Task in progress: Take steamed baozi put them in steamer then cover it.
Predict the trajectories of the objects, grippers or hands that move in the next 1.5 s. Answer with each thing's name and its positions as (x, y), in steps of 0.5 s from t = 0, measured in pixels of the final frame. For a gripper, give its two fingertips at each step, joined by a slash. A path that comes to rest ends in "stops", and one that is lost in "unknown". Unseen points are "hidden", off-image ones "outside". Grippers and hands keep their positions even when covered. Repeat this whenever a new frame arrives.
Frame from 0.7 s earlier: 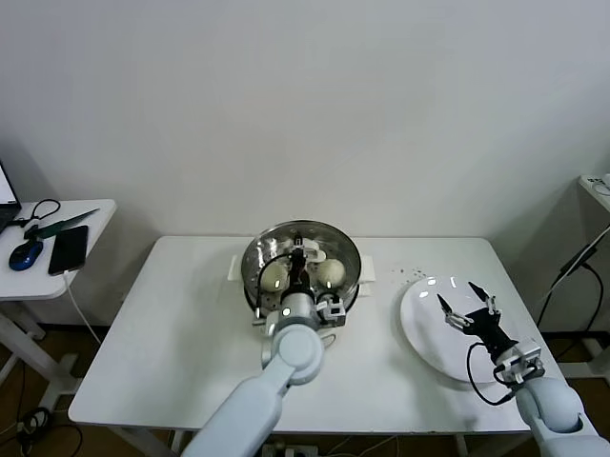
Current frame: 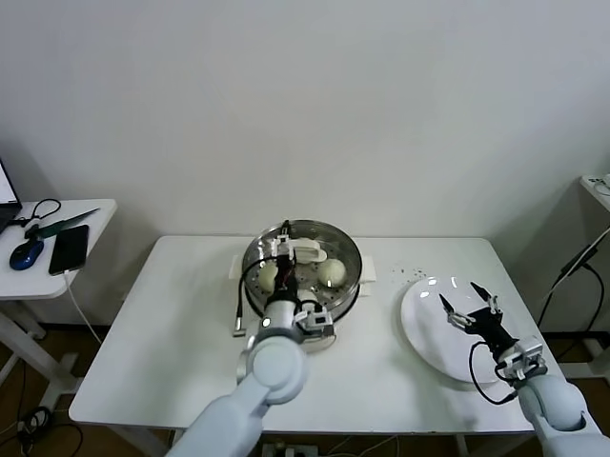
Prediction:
robot's left gripper: (285, 222)/(291, 248) (252, 239)/(268, 268) (183, 253)/(218, 275) (139, 291)/(182, 295)

